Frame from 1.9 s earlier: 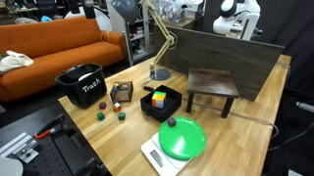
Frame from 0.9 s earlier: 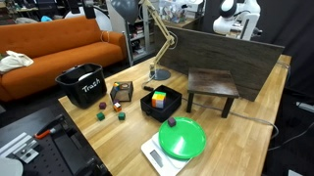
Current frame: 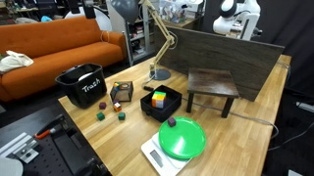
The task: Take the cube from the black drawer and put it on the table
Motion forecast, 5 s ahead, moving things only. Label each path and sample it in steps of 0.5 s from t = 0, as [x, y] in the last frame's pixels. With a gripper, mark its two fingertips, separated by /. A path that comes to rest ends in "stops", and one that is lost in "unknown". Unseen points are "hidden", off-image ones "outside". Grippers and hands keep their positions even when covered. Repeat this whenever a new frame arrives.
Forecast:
gripper: [91, 18]/[76, 14] [91, 18]/[76, 14] [91, 18]/[76, 14] [91, 18]/[76, 14] [91, 19]/[76, 14] [94, 23]/[79, 20] [108, 22]/[92, 20] [111, 22]/[95, 20] [111, 22]/[95, 20] [111, 26]/[94, 24] [109, 44]/[91, 40]

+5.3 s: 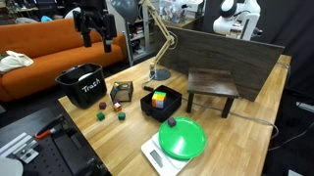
gripper: [108, 52]/[89, 47] [108, 52]/[89, 47] [108, 52]/[89, 47] [108, 53]/[90, 48] [113, 62]/[96, 57] stops

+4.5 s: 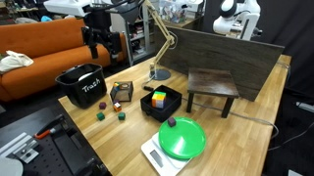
gripper: [114, 64]/[96, 59] [114, 64]/[97, 59] [126, 70]/[109, 65] [131, 75]/[115, 69] [131, 76]/[115, 70] [136, 89]/[121, 82] [142, 91]/[127, 83] [143, 90]/[128, 82] [163, 79]/[146, 74] [169, 80]/[152, 75] [169, 79]/[152, 75]

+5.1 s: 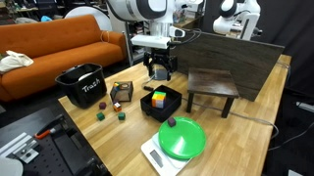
large multicolored puzzle cube: [159, 100] [159, 100] [159, 100] [159, 100] [159, 100] [159, 100] [159, 100] [161, 99] [163, 94] [155, 88] [139, 94]
gripper: [168, 80]/[151, 76] [167, 90]/[151, 86] [167, 97]/[151, 92] [168, 99]/[152, 94] [167, 99]/[152, 94] [165, 100]/[153, 95] [164, 100]/[154, 96] [167, 99]/[157, 95] [168, 93]/[158, 89] [161, 85]/[150, 82] [142, 93]/[133, 89]

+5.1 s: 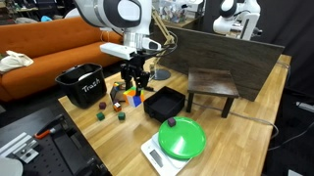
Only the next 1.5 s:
large multicolored puzzle cube: [134, 97] [120, 109] [115, 122] [114, 129]
gripper: [138, 96]/[128, 91] [122, 107]/[115, 100] [115, 124]/[111, 115] [117, 128]/[114, 114]

